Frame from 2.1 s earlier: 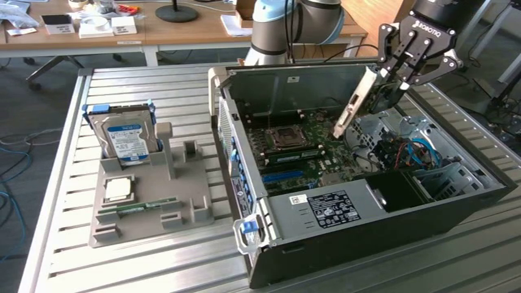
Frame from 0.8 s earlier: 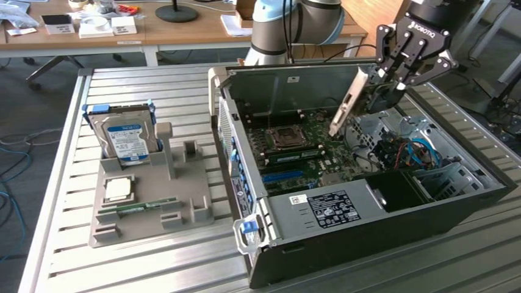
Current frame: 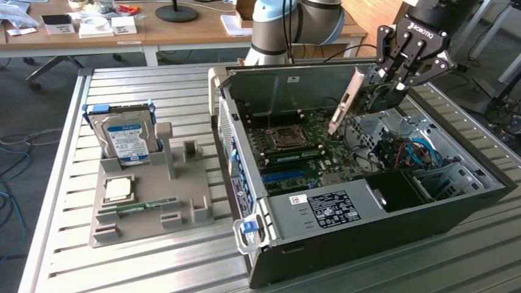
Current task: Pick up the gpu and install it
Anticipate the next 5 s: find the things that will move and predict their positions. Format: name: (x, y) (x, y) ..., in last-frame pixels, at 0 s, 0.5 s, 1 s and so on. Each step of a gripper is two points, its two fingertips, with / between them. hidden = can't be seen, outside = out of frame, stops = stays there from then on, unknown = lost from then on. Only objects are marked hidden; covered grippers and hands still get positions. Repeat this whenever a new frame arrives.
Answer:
graphics card with metal bracket: (369, 97) (369, 96) (369, 95) (369, 95) (369, 94) (368, 94) (365, 95) (362, 96) (358, 97) (354, 97) (350, 98)
gripper: (384, 88)/(391, 94) (384, 86)/(391, 92) (385, 84)/(391, 90) (385, 82)/(392, 88) (386, 83)/(392, 89) (385, 83)/(390, 89) (382, 84)/(388, 90) (379, 84)/(384, 91) (379, 85)/(384, 91) (378, 85)/(383, 91) (365, 86)/(370, 93)

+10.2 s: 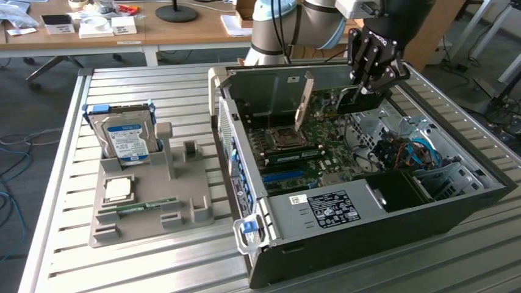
graphics card with metal bracket: (339, 103) (339, 103) (337, 104) (336, 106) (334, 109) (332, 112) (332, 113) stops
gripper: (354, 91)/(359, 97) (354, 91)/(358, 97) (353, 92)/(357, 98) (351, 95)/(355, 101) (348, 99)/(352, 105) (347, 100)/(351, 107) (347, 100)/(351, 107) (346, 102)/(350, 109) stops

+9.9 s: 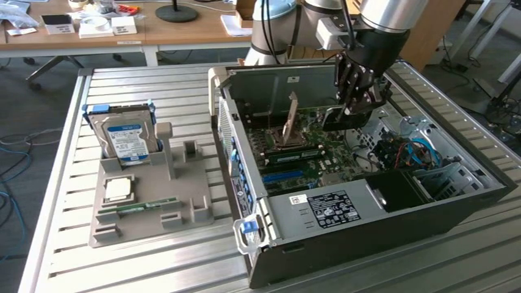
graphics card with metal bracket: (326, 121) (326, 122) (326, 123) (326, 123) (324, 125) (323, 127) (322, 128) (321, 129) (317, 130) (315, 131) (313, 132)
gripper: (341, 110)/(344, 117) (341, 111)/(344, 118) (341, 113)/(344, 119) (341, 113)/(344, 120) (339, 114)/(342, 120) (337, 116)/(341, 123) (337, 118)/(340, 125) (336, 118)/(339, 125) (332, 119)/(335, 126) (328, 121)/(331, 127) (328, 121)/(331, 128)

